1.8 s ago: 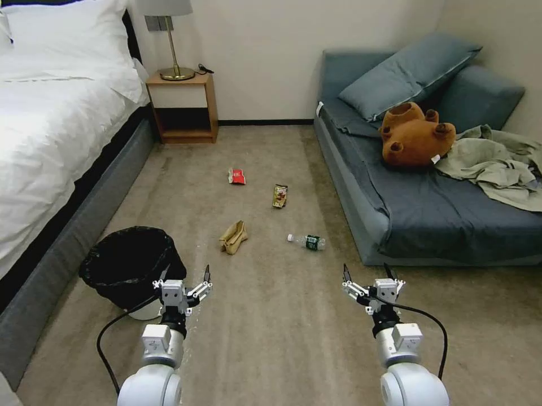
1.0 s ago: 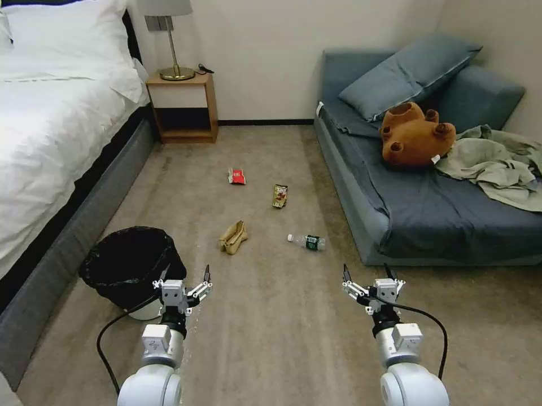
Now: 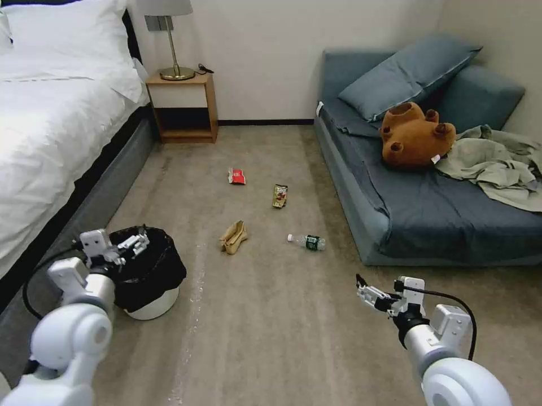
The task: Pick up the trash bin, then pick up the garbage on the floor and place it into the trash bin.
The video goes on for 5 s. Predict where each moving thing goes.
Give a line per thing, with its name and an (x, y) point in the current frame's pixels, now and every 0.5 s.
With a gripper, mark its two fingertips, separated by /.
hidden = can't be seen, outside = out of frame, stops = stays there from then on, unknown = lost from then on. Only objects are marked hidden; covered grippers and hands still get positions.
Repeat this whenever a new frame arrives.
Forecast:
robot's left gripper: (105, 238)/(145, 228) (72, 214)/(116, 204) (64, 226)/(109, 217) (46, 225)/(93, 217) outside/(50, 220) (16, 244)/(63, 238) (52, 249)/(92, 244) (76, 260)/(112, 255) (79, 265)/(111, 261) (94, 264)/(107, 262) (102, 260)/(108, 259)
robot's right gripper: (397, 282)/(358, 275) (390, 280)/(353, 274) (391, 283)/(353, 276) (391, 284)/(352, 278) (380, 282)/(343, 277) (367, 285)/(331, 281) (366, 290)/(330, 285) (363, 290)/(328, 286) stops

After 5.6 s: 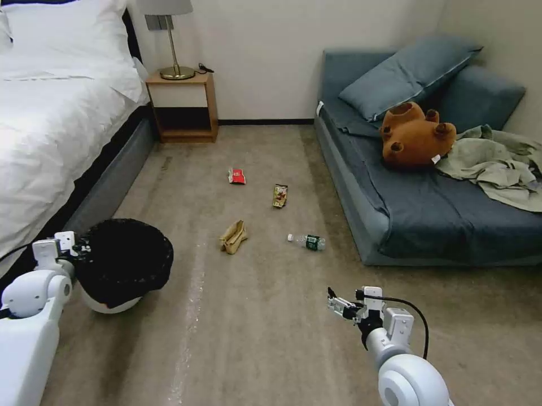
white trash bin with black liner: (123, 265) (122, 249) (123, 241) (119, 240) (120, 246) (120, 250) (120, 250) (119, 252) (117, 255) (114, 260) (111, 265)
clear plastic bottle with green label: (307, 242) (307, 242) (307, 242) (307, 242) (307, 242) (308, 250) (310, 262) (314, 276) (317, 295) (319, 318) (322, 342)
crumpled brown paper bag: (234, 238) (234, 238) (234, 238) (234, 238) (234, 238) (232, 245) (231, 256) (229, 270) (227, 289) (224, 311) (219, 334)
robot's left gripper: (84, 245)/(86, 245) (73, 231)/(75, 231) (80, 223)/(82, 223) (74, 222)/(76, 222) (75, 227)/(77, 227) (76, 231)/(78, 231) (74, 232)/(76, 232) (75, 234)/(77, 234) (73, 236)/(75, 236) (69, 241)/(71, 241) (67, 245)/(69, 245)
robot's right gripper: (365, 292)/(329, 288) (357, 285)/(322, 283) (352, 279)/(317, 279) (348, 278)/(314, 280) (349, 280)/(316, 281) (351, 282)/(317, 283) (347, 282)/(314, 284) (343, 283)/(311, 285) (341, 284)/(309, 286) (339, 287)/(307, 289) (337, 295)/(305, 300)

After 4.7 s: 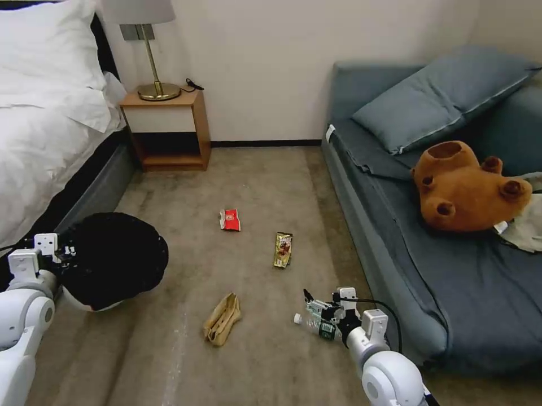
white trash bin with black liner: (113, 261) (109, 267) (102, 274) (105, 281) (107, 285) (115, 287) (112, 288) stops
clear plastic bottle with green label: (320, 327) (323, 349) (325, 360) (325, 360) (325, 360) (324, 358) (324, 348) (323, 346) (322, 349) (321, 344) (320, 334)
crumpled brown paper bag: (223, 320) (218, 341) (217, 353) stops
robot's left gripper: (68, 243)/(70, 243) (65, 249)/(67, 249) (57, 257)/(59, 257) (59, 265)/(62, 265) (62, 267)/(64, 267) (78, 269)/(80, 269) (68, 272)/(69, 272) (68, 270)/(70, 269) (69, 272)/(71, 272) (63, 274)/(65, 274) (68, 275)/(69, 275)
robot's right gripper: (337, 288)/(305, 290) (334, 298)/(303, 305) (337, 294)/(313, 310) (326, 298)/(310, 322) (331, 318)/(318, 346) (336, 326)/(323, 353) (331, 329)/(317, 355) (330, 329)/(316, 357) (330, 330)/(315, 356) (329, 338)/(319, 357) (325, 336)/(321, 341)

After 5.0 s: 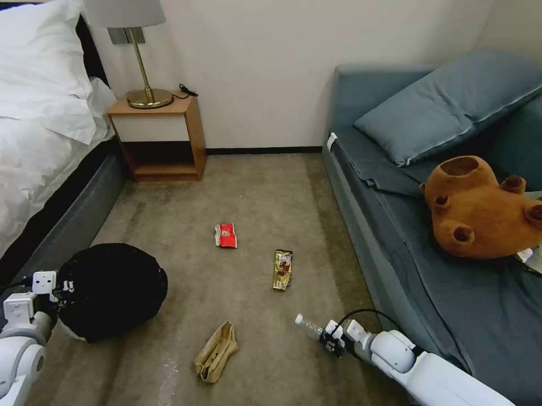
white trash bin with black liner: (113, 292) (135, 282) (158, 282) (164, 284) (170, 285) (167, 284) (149, 290) (132, 296) (112, 308) (97, 315) (99, 313)
clear plastic bottle with green label: (320, 334) (293, 290) (267, 250) (221, 256) (174, 262) hidden hidden (118, 312) (101, 324) (89, 331) (90, 328)
robot's left gripper: (68, 275)/(69, 275) (90, 266)/(92, 266) (118, 264)/(120, 264) (149, 263)/(150, 263) (133, 265)/(134, 265) (128, 266)/(129, 266) (114, 268)/(116, 268) (86, 279)/(88, 279) (62, 293)/(64, 293) (45, 301)/(48, 301) (51, 293)/(53, 293)
robot's right gripper: (325, 336)/(321, 341) (303, 295)/(300, 300) (267, 249)/(263, 254) (223, 249)/(220, 255) (183, 265)/(178, 270) (190, 268)/(170, 290) (209, 259)/(178, 281) (254, 286)/(225, 302) (257, 305)/(230, 321) (244, 322)/(216, 341) (243, 323)/(215, 340)

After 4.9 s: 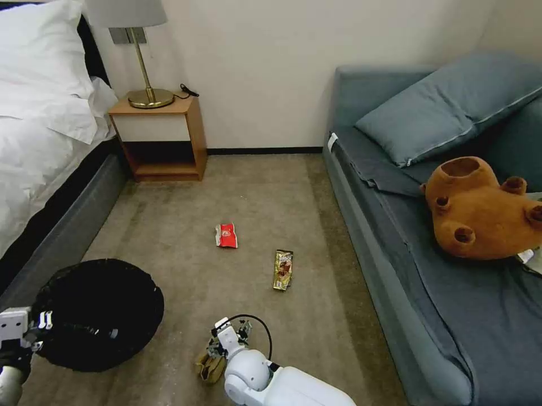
white trash bin with black liner: (97, 315) (104, 305) (112, 299) (115, 300) (116, 300) (120, 298) (130, 295) (138, 292) (134, 291) (123, 290) (112, 291)
clear plastic bottle with green label: (89, 330) (97, 320) (104, 315) (108, 316) (109, 315) (113, 314) (122, 310) (130, 307) (125, 306) (114, 305) (105, 304)
crumpled brown paper bag: (217, 353) (217, 353) (215, 354) (214, 353) (214, 332) (212, 288) (175, 263) (153, 273) (148, 286) (134, 291) (121, 296)
robot's left gripper: (48, 297)/(50, 297) (57, 288)/(59, 288) (64, 283)/(66, 283) (69, 284)/(71, 283) (66, 285)/(68, 285) (70, 284)/(72, 284) (83, 278)/(85, 277) (94, 276)/(95, 276) (95, 276)/(97, 276) (84, 276)/(86, 276) (63, 277)/(65, 277)
robot's right gripper: (241, 322)/(213, 340) (240, 327)/(213, 345) (235, 332)/(219, 344) (230, 335)/(229, 336) (232, 320)/(232, 320) (238, 274)/(237, 274) (207, 232)/(207, 232) (158, 250)/(158, 250) (175, 251)/(162, 260) (225, 223)/(193, 238) (295, 239)/(266, 245)

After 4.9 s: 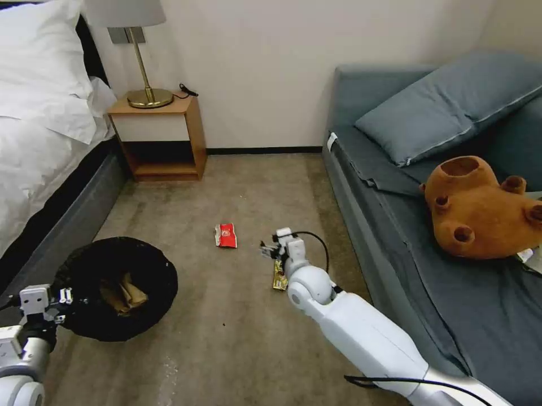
white trash bin with black liner: (115, 289) (102, 297) (88, 304) (89, 305) (89, 305) (89, 309) (89, 310) stops
crumpled brown paper bag: (124, 294) (111, 302) (98, 309) (98, 309) (98, 309) (98, 313) stops
robot's left gripper: (68, 277)/(70, 277) (44, 286)/(46, 286) (34, 295)/(37, 294) (32, 294)/(34, 294) (35, 295)/(37, 295) (37, 300)/(39, 300) (35, 301)/(37, 301) (36, 301)/(38, 300) (37, 302)/(39, 301) stops
robot's right gripper: (289, 233)/(260, 240) (306, 270)/(278, 275) (305, 281)/(276, 286) (302, 282)/(273, 288) (301, 283)/(272, 290) (301, 286)/(272, 293) (300, 287)/(272, 294) (299, 286)/(271, 294) (298, 288)/(270, 295) stops

